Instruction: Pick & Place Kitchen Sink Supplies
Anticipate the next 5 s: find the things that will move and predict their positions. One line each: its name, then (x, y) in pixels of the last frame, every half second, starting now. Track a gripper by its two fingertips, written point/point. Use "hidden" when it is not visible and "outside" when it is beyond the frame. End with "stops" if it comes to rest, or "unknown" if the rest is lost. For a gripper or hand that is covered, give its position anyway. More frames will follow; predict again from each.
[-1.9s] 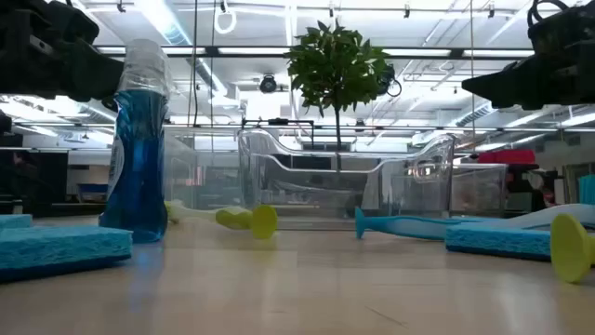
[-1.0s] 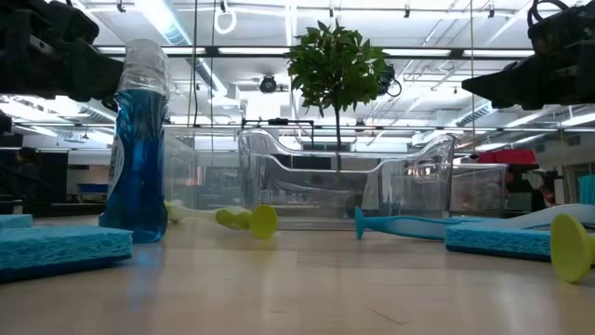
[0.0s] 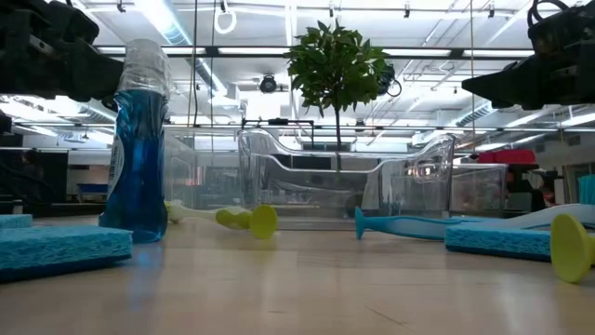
robot's left gripper: (151, 79)/(148, 76) (151, 79)/(148, 76) (152, 80)/(149, 76) (154, 66)/(152, 61) (153, 49)/(150, 43) outside outside outside outside outside outside
robot's right gripper: (463, 87)/(462, 87) (463, 86)/(462, 87) (463, 86)/(462, 87) (463, 75)/(462, 76) (467, 43)/(465, 46) (473, 19)/(473, 20) outside outside outside outside outside

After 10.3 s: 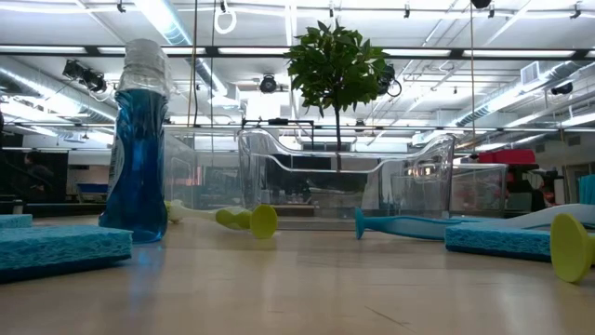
blue dish soap bottle: (138, 145) (138, 145) (138, 145) (138, 145) (138, 145) (138, 145) (137, 145) (136, 144) (151, 126) (195, 84) (251, 48)
robot's left gripper: outside (162, 14)/outside (167, 37)/(109, 5) (179, 62)/(111, 29) (179, 76)/(115, 49) (178, 78)/(115, 52) (172, 87)/(112, 63) (156, 83)/(121, 69) (159, 81)/(127, 68) outside outside

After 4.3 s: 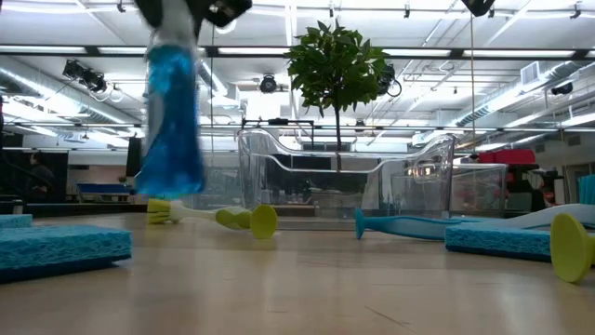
blue dish soap bottle: (173, 99) (228, 62) (284, 26) (324, 3) (341, 1) (347, 3) (331, 10) (334, 12) (343, 14) (351, 16) (353, 17)
robot's left gripper: (189, 39)/(161, 23) outside outside outside outside outside outside outside outside outside outside
robot's right gripper: outside outside outside outside outside outside outside (341, 15)/(344, 35) (328, 31)/(334, 48) (326, 28)/(332, 43) (328, 32)/(330, 39)

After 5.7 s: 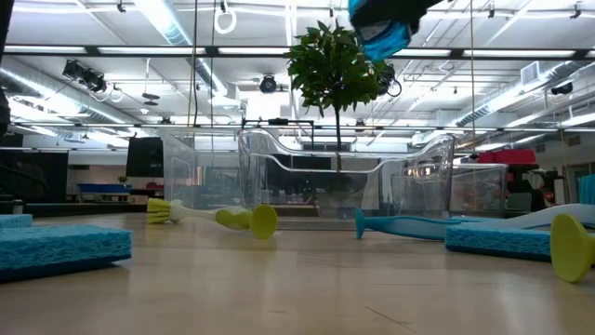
blue dish soap bottle: (377, 11) (426, 12) (439, 33) (439, 76) (447, 108) (440, 125) (433, 143) (426, 158) (423, 169) (422, 177) (421, 181)
robot's right gripper: (353, 22)/(357, 29) (406, 23)/(415, 25) (421, 46)/(431, 47) (418, 88)/(429, 90) (429, 118)/(440, 120) (419, 133)/(429, 135) (412, 148)/(423, 151) (407, 165)/(418, 166) (406, 172)/(416, 174) (400, 171)/(418, 174) (393, 157)/(410, 162)

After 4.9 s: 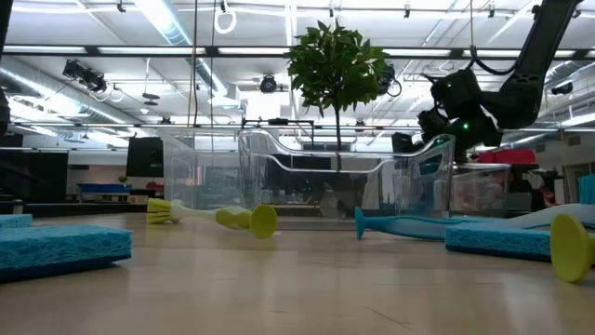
robot's right gripper: (394, 165)/(411, 169) (396, 125)/(413, 130) (390, 77)/(398, 90) (407, 8)/(399, 31) outside/(398, 8) outside outside outside outside outside outside/(408, 13)

